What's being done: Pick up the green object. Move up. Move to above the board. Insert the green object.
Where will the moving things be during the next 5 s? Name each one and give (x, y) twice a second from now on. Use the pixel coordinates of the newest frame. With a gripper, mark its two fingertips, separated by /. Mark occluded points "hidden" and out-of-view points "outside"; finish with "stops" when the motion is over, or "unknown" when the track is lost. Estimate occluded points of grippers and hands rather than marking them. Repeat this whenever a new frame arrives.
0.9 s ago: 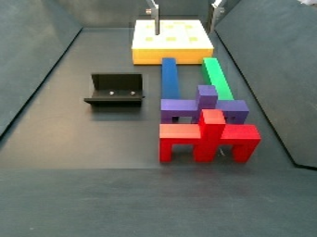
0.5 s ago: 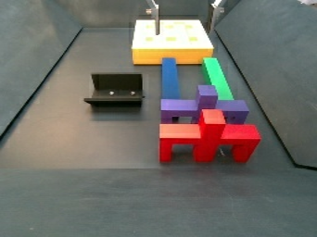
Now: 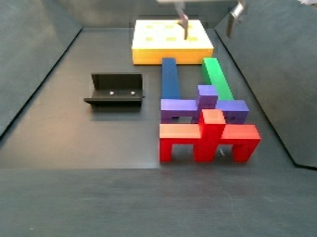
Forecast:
green bar block: (217, 83) (217, 83) (218, 83) (220, 83) (222, 83) (222, 83) (223, 82) (225, 73) (240, 32) hidden hidden
gripper: (185, 37)/(226, 35) (208, 61)/(245, 59) (203, 71)/(237, 70) (202, 81)/(236, 79) (212, 81)/(227, 80) (212, 81)/(227, 80) (213, 80)/(228, 79) (213, 69)/(229, 69) (226, 24)/(244, 24) outside outside

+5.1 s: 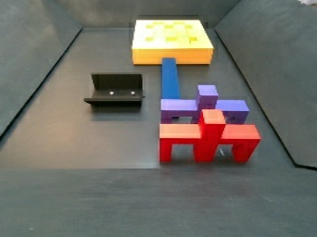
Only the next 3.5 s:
green bar block: hidden hidden hidden hidden (183, 13) (183, 22) (184, 29) (184, 30)
gripper: outside outside outside outside (175, 7)/(187, 6) (175, 20)/(187, 19) (176, 24)/(188, 23) (176, 25)/(187, 24)

